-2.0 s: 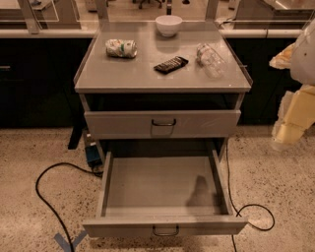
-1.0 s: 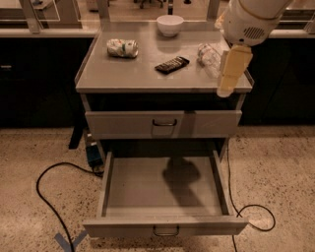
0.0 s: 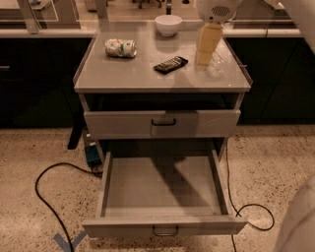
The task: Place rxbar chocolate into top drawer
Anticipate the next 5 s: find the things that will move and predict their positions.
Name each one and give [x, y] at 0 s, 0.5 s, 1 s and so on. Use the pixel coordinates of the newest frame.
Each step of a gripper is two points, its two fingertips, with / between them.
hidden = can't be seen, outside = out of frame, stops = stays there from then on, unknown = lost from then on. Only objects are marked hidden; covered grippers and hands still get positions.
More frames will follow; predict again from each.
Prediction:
robot gripper: [201, 67]/[199, 12] [182, 69]/[180, 19] [170, 72]/[168, 27] [175, 70]/[170, 29] [173, 70]/[170, 30] [173, 70]/[169, 32] [175, 73]/[169, 34] [176, 76]/[170, 36] [176, 80]/[170, 40] [175, 83]/[168, 42] [174, 82]/[166, 42]

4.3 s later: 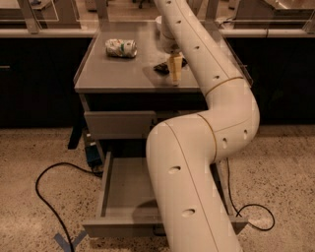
robot gripper: [176, 83]/[168, 42] [175, 82]/[167, 42] [175, 82]/[166, 42] [175, 82]/[166, 43] [176, 83]/[166, 43] [176, 85]/[166, 45] [176, 87]/[166, 47] [174, 90]/[165, 49] [172, 95]/[165, 54] stops

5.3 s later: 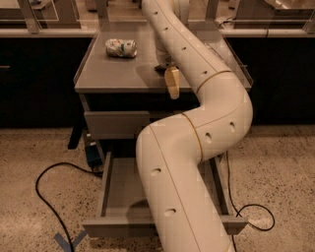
black rxbar chocolate bar: [171, 65] [171, 66] [172, 66] [173, 67] [176, 68] stops
robot gripper: [175, 97]/[165, 55] [174, 96]/[166, 57] [174, 95]/[166, 58] [174, 95]/[167, 61] [174, 94]/[169, 65] [174, 93]/[169, 67] [174, 93]/[169, 67] [174, 93]/[169, 66] [174, 94]/[169, 65] [178, 100]/[168, 55] [178, 96]/[168, 51]

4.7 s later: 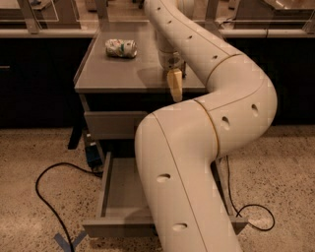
robot gripper: [178, 100]/[168, 54] [178, 94]/[168, 50] [181, 89]/[171, 46] [184, 87]/[177, 45] [186, 91]/[185, 49] [183, 94]/[185, 53] [183, 93]/[185, 57] [183, 91]/[185, 62] [183, 91]/[185, 65] [182, 88]/[183, 66] [181, 84]/[180, 67]

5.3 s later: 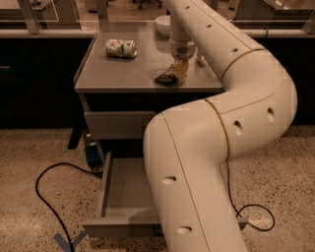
robot gripper: [180, 82]/[179, 67] [179, 79]/[177, 68] [177, 77]/[176, 68] [177, 79]/[176, 66] [177, 84]/[175, 59] [177, 90]/[175, 52] [178, 90]/[173, 47] [182, 84]/[170, 44] [187, 83]/[168, 44] [187, 87]/[164, 51] [183, 89]/[164, 59]

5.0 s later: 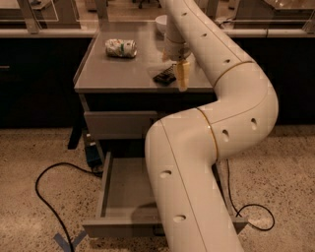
black rxbar chocolate bar: [170, 75] [170, 75] [176, 80] [174, 78] [165, 69] [148, 65] [135, 70] [132, 84] stops
robot gripper: [183, 89]/[164, 59] [182, 89]/[167, 65] [181, 88]/[172, 75] [178, 85]/[170, 74] [167, 75]/[161, 65] [149, 70]/[145, 62] [138, 77]/[135, 68] [135, 89]/[133, 80] [135, 89]/[133, 80] [135, 91]/[133, 79] [136, 95]/[132, 73]

